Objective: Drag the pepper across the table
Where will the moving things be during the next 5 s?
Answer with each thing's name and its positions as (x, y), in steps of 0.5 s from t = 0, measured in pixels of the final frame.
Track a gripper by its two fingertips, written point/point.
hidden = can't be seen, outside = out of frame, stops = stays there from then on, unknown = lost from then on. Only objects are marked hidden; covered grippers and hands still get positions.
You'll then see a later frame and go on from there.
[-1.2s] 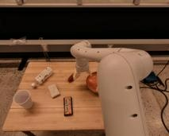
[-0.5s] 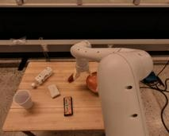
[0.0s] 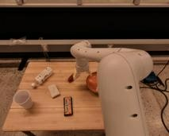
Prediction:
robot's right gripper: (74, 79)/(90, 76) (74, 79)/(90, 76) (74, 79)/(90, 76) (74, 79)/(90, 76) (67, 77)/(83, 74) (65, 78)/(80, 75) (65, 80)/(80, 78) (64, 82)/(79, 79) (68, 82)/(76, 81) (72, 81)/(73, 81) (72, 82)/(73, 82)

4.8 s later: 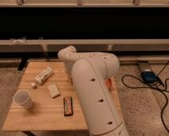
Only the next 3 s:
dark red pepper: (74, 78) (74, 80) (75, 84) (78, 89) (78, 92) (76, 96) (75, 99)
robot's right gripper: (72, 81)/(73, 81) (73, 84)/(73, 84) (74, 88)/(75, 87) (77, 93)/(79, 92) (74, 98)/(84, 94) (71, 107)/(86, 98) (70, 104)/(85, 94)

